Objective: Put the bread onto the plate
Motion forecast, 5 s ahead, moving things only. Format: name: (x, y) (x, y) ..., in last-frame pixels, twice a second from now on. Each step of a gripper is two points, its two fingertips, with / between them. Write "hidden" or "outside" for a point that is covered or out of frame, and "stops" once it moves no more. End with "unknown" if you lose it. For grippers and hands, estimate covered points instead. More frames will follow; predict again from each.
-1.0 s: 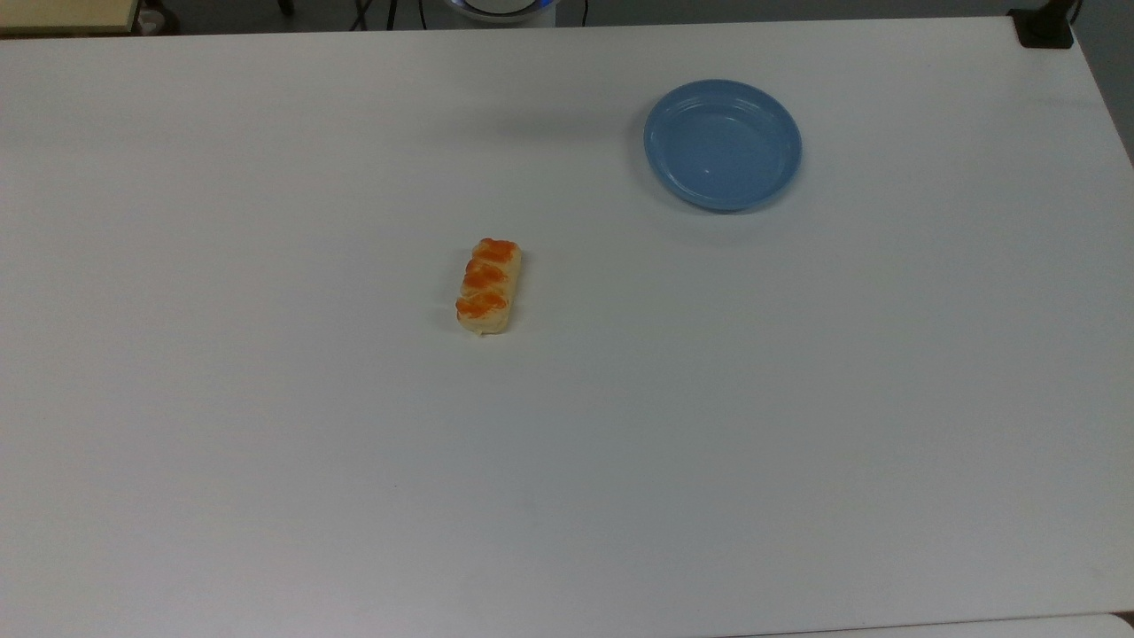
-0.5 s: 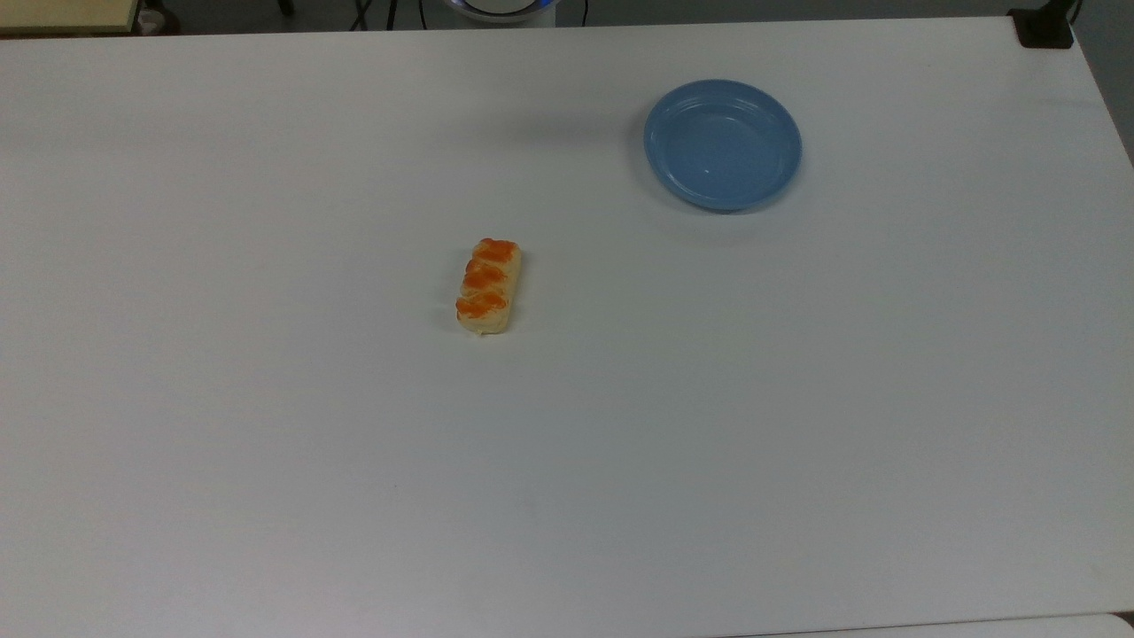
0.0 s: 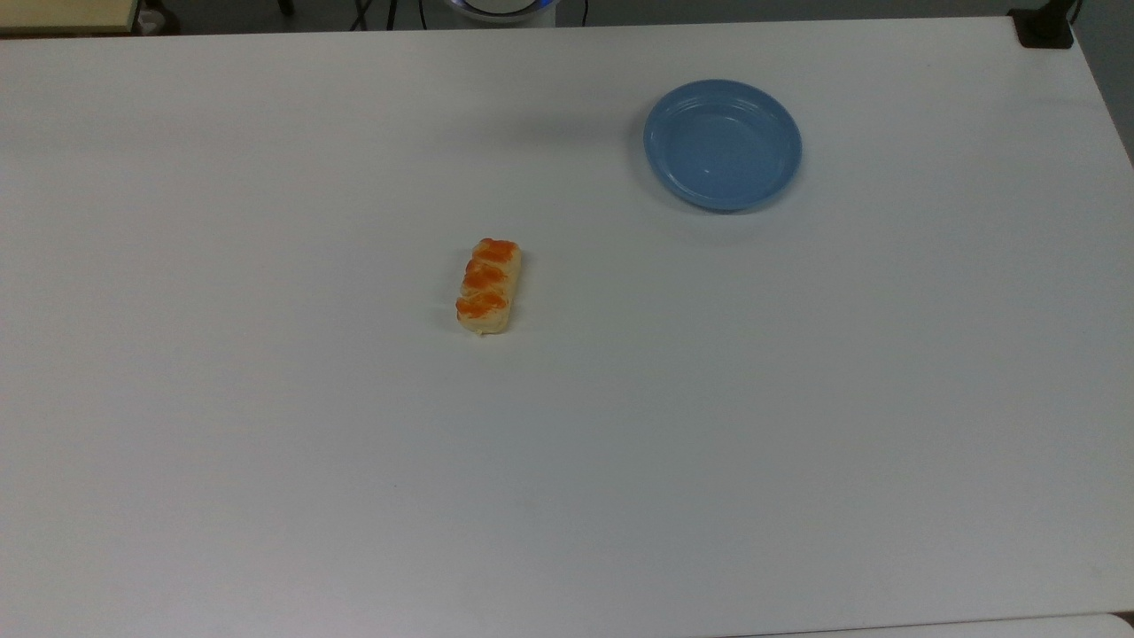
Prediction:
golden bread loaf: (489, 287) (489, 287) (489, 287) (489, 287) (489, 287) (489, 287) (489, 287) (490, 287) (491, 256) (538, 156) (655, 67)
gripper: outside outside (377, 26)/(475, 13) (386, 75)/(479, 63) (427, 165)/(513, 158) (439, 226)/(520, 226) (448, 256)/(524, 258) (472, 279)/(517, 280) (487, 266)/(506, 266) (521, 135)/(543, 135) (650, 38)/(671, 34)

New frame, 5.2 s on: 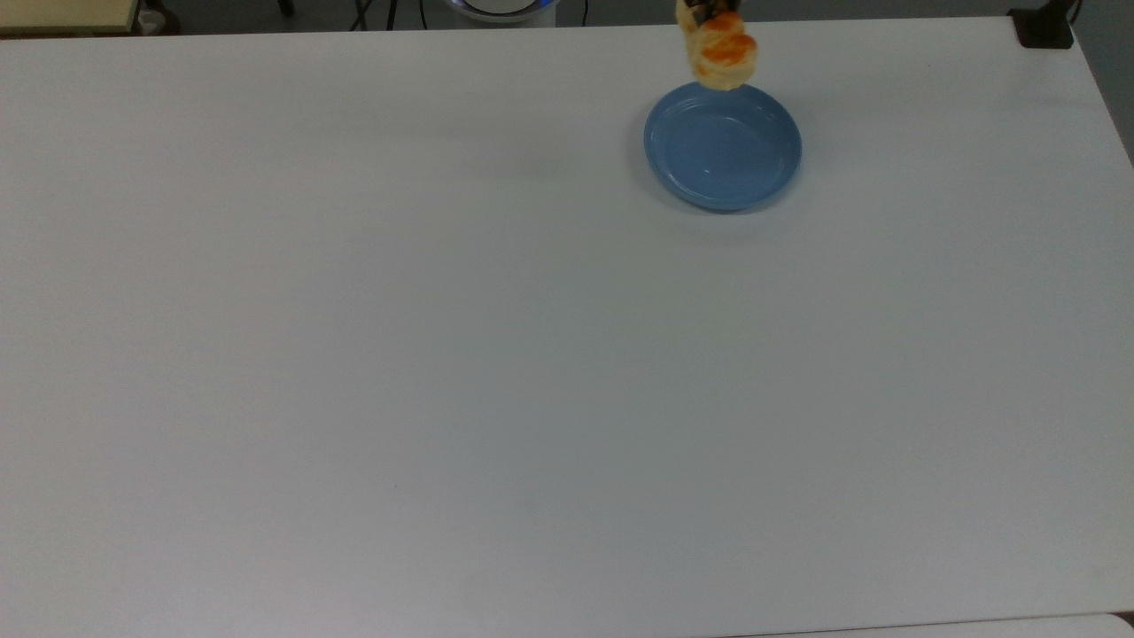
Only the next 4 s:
golden bread loaf: (716, 37) (743, 69) (723, 104) (721, 129) (718, 143) stops
gripper: (700, 22)/(720, 17) (730, 60)/(748, 56) (710, 98)/(728, 94) (719, 123)/(737, 120) (717, 136)/(740, 132) (691, 136)/(758, 130) (659, 113)/(735, 115) (504, 60)/(598, 73) (361, 57)/(459, 63)

